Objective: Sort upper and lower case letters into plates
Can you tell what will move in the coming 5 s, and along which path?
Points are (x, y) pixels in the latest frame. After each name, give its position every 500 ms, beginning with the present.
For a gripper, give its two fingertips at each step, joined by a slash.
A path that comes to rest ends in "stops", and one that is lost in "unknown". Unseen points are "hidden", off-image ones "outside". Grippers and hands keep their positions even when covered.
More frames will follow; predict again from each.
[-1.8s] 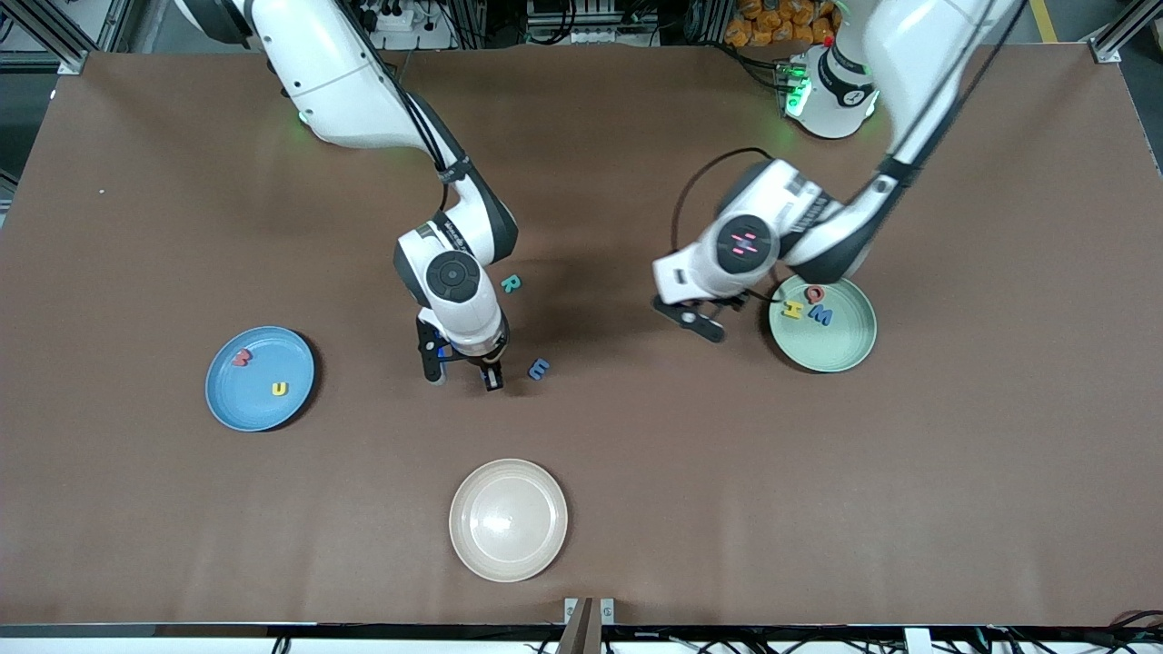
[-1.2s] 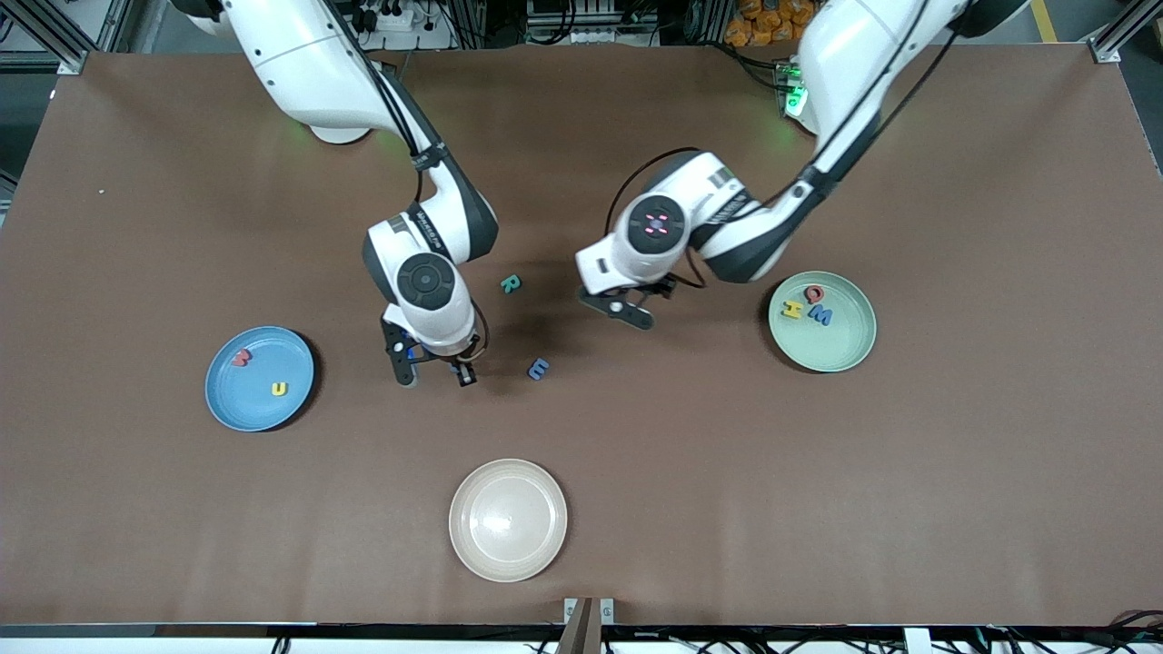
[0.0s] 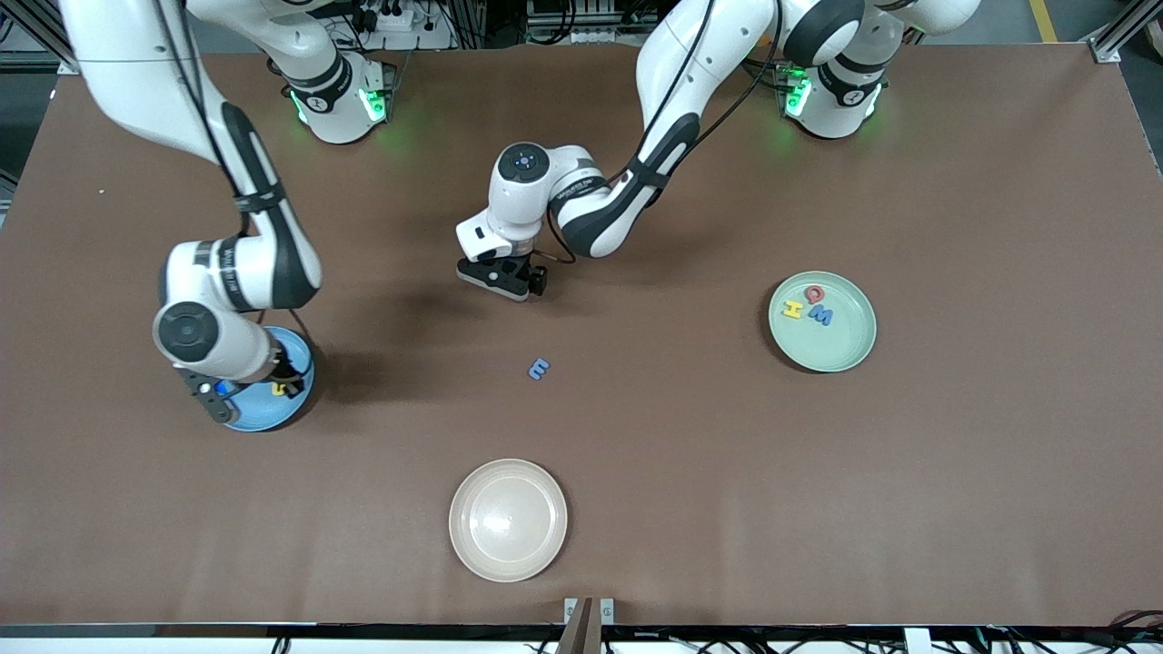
robot's left gripper: (479, 279)/(521, 296) (490, 284)/(522, 297) (499, 277)/(526, 289) (500, 278)/(521, 287) (499, 279)/(520, 289) (498, 282)/(519, 293) (500, 285)/(514, 292) (501, 285)/(513, 292) (502, 284)/(515, 291) (506, 281)/(519, 287) (520, 284)/(533, 289)
robot's right gripper: (286, 365)/(294, 375) (254, 361)/(269, 378) (248, 351)/(279, 387) (253, 352)/(284, 387) (263, 353)/(293, 390) (282, 357)/(311, 396) (268, 356)/(298, 397) (269, 357)/(298, 398) (279, 359)/(309, 400) (288, 358)/(319, 398) (294, 358)/(324, 398)

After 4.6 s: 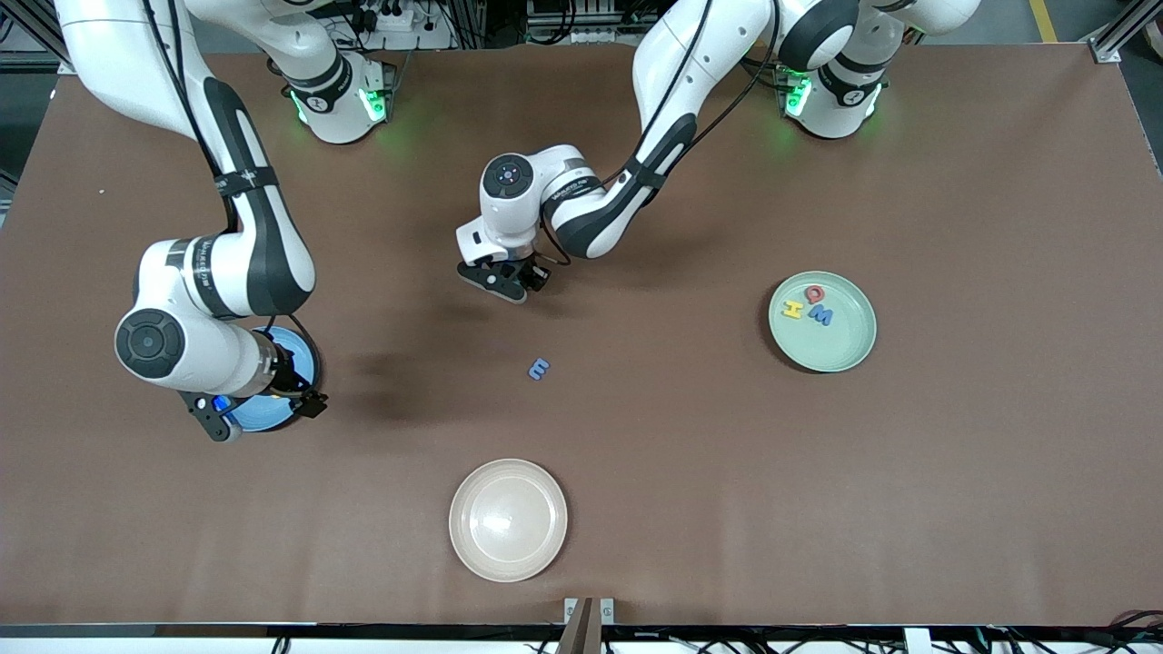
robot's left gripper: (507, 281)/(520, 286) (522, 285)/(536, 290) (541, 288)/(555, 294) (597, 283)/(609, 293) (665, 272)/(676, 283) (723, 251)/(735, 263) (794, 284)/(804, 296) (801, 292)/(811, 304) (799, 292)/(809, 304) (782, 285)/(808, 310) (783, 296)/(828, 320)
robot's right gripper: (290, 358)/(320, 398) (297, 358)/(327, 399) (349, 357)/(380, 396) (419, 345)/(459, 375) (462, 355)/(506, 377) (493, 363)/(533, 387) (516, 349)/(552, 376) (523, 351)/(558, 378) (532, 359)/(556, 377) (534, 370)/(545, 379) (432, 406)/(443, 416)

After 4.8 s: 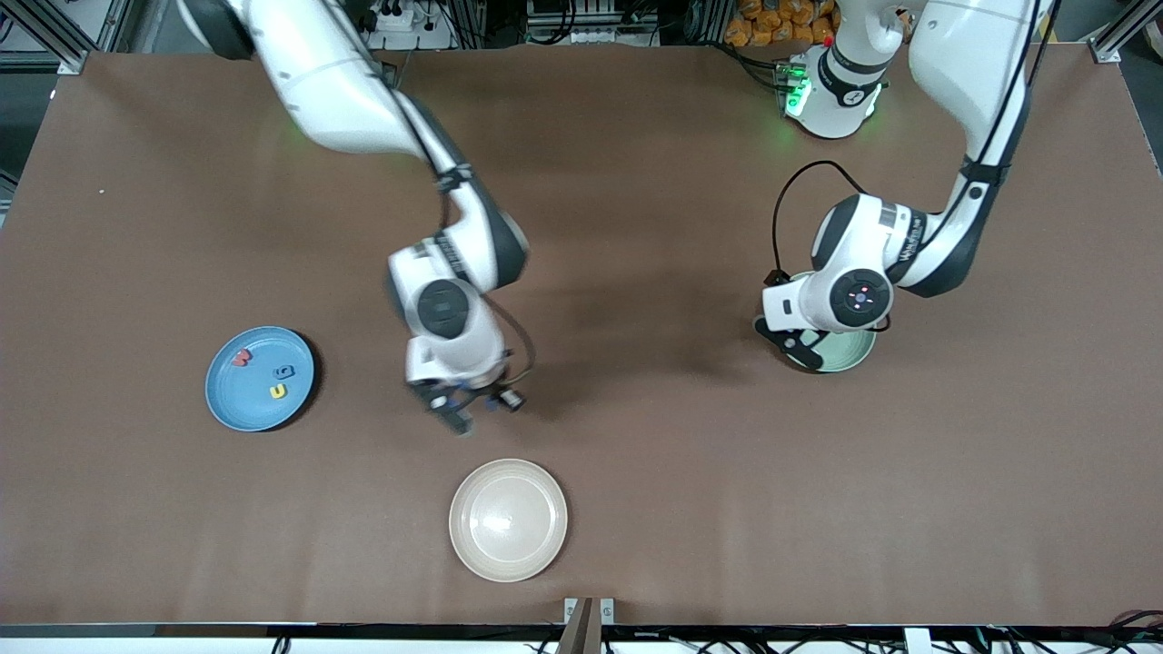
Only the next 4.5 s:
robot's left gripper: (777, 290)/(817, 317) (803, 303)/(854, 323) (850, 289)/(916, 307) (912, 263)/(989, 279) (914, 249)/(993, 262) (914, 251)/(993, 260) (918, 246)/(998, 252) (915, 248)/(993, 247) (950, 253)/(1029, 253) (981, 244)/(1059, 242)
robot's right gripper: (493, 391)/(504, 400) (318, 409)/(331, 418) (227, 396)/(242, 400) (232, 378)/(247, 378) (203, 371)/(245, 367) (208, 335)/(259, 327) (140, 308)/(198, 300) (30, 253)/(104, 245) outside/(62, 232) outside/(59, 231)

